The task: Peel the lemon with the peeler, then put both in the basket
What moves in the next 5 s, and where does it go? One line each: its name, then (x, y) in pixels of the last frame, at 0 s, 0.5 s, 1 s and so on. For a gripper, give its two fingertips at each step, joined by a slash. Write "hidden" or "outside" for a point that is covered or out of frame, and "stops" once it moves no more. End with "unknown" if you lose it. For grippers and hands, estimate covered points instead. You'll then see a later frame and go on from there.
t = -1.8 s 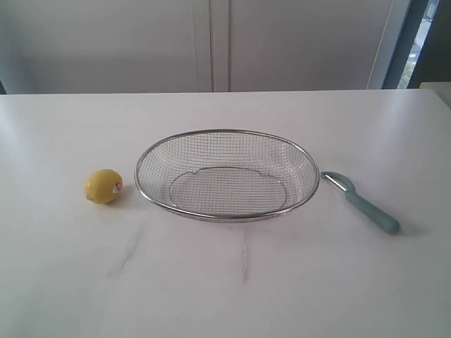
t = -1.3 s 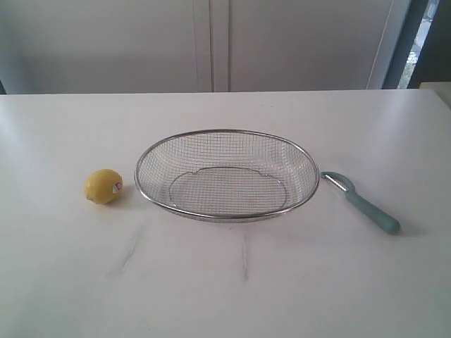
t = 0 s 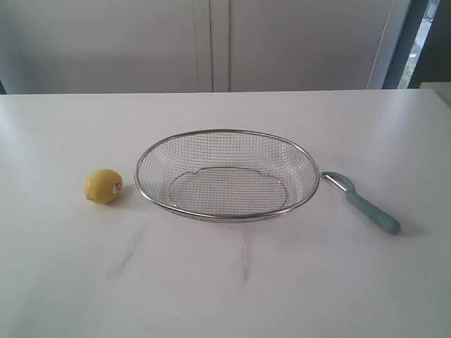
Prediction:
robot's right gripper: outside outside (441, 115)/(441, 115) (417, 139)/(417, 139) (400, 171)/(400, 171) (385, 189)/(389, 187) (373, 196)/(400, 181) (373, 195)/(399, 179) (364, 208)/(390, 194) (360, 212)/(385, 198) (361, 211)/(385, 198)

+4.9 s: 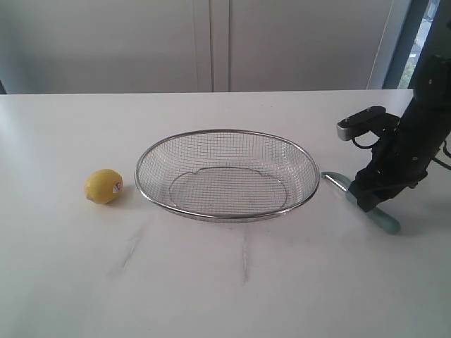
teal peeler: (362, 202) (362, 202) (362, 202) (362, 202) (363, 200) (365, 198) (373, 170) (380, 140) (394, 117) (416, 110) (417, 115)
robot's right gripper: (361, 210)/(385, 197) (359, 223)/(382, 210) (358, 223)/(381, 210) (359, 224)/(382, 211) (364, 222)/(379, 214) (366, 221)/(378, 215) (374, 193)/(387, 186) (380, 164)/(394, 157) (389, 140)/(405, 133) (412, 139)/(431, 131) (406, 152)/(426, 147)

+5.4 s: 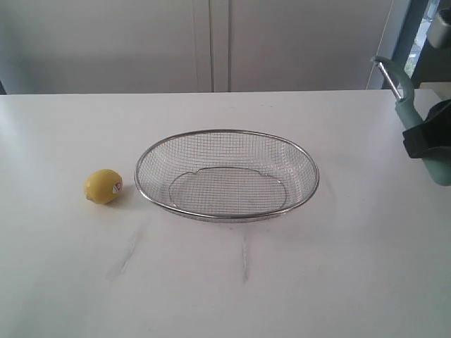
robot's left gripper: outside outside outside outside outside outside outside outside (49, 88)/(52, 89) (81, 134)/(83, 135) (94, 168)/(96, 169)

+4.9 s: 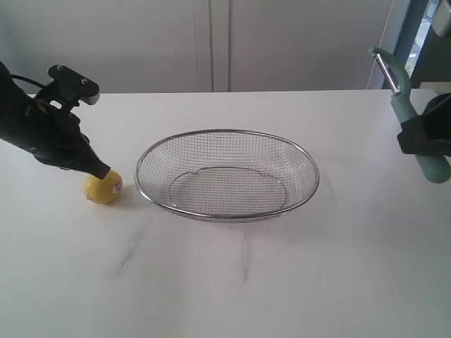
yellow lemon: (104, 187) (104, 187) (104, 186) (104, 186) (103, 183) (98, 170) (89, 147) (62, 87) (54, 66) (115, 81) (141, 107)
teal peeler: (409, 115) (409, 115) (409, 114) (409, 113) (409, 111) (410, 109) (410, 106) (411, 101) (412, 99) (407, 96) (340, 130)
robot's left gripper: (93, 162)/(95, 163) (78, 155)/(123, 181) (84, 167)/(128, 193) (88, 178)/(131, 203) (96, 179)/(125, 196) (95, 183)/(123, 199) (83, 148)/(113, 166) (48, 83)/(87, 102) (38, 61)/(81, 77) (103, 72)/(140, 99) (135, 92)/(164, 130)
robot's right gripper: (398, 146)/(419, 142) (398, 146)/(419, 142) (398, 146)/(419, 142) (398, 144)/(419, 140) (398, 143)/(419, 139) (398, 141)/(419, 137) (398, 138)/(419, 134) (398, 133)/(419, 129) (398, 131)/(419, 127) (393, 128)/(413, 125) (330, 154)/(346, 155)

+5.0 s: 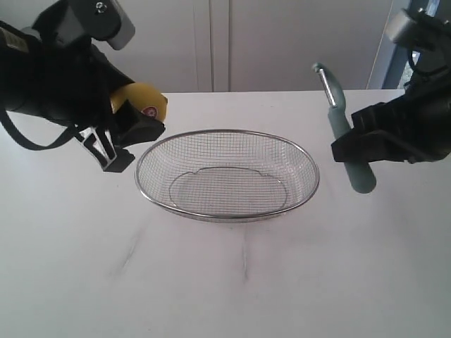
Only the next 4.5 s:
yellow lemon: (139, 107) (164, 113) (181, 125) (185, 124) (186, 124) (184, 127) stops
teal peeler: (344, 128) (283, 155) (240, 167) (217, 179) (211, 182) (212, 181) (219, 175) (226, 162) (231, 158) (268, 120)
robot's left gripper: (132, 91)/(162, 128) (159, 94)/(187, 135) (179, 104)/(206, 144) (182, 107)/(209, 148) (181, 107)/(207, 149) (180, 110)/(205, 153) stops
robot's right gripper: (333, 154)/(350, 155) (278, 188)/(293, 187) (231, 198)/(244, 198) (205, 207)/(219, 207) (204, 206)/(218, 206) (204, 205)/(218, 205) (211, 200)/(225, 199) (218, 189)/(233, 188) (223, 186)/(237, 185) (262, 146)/(277, 146)

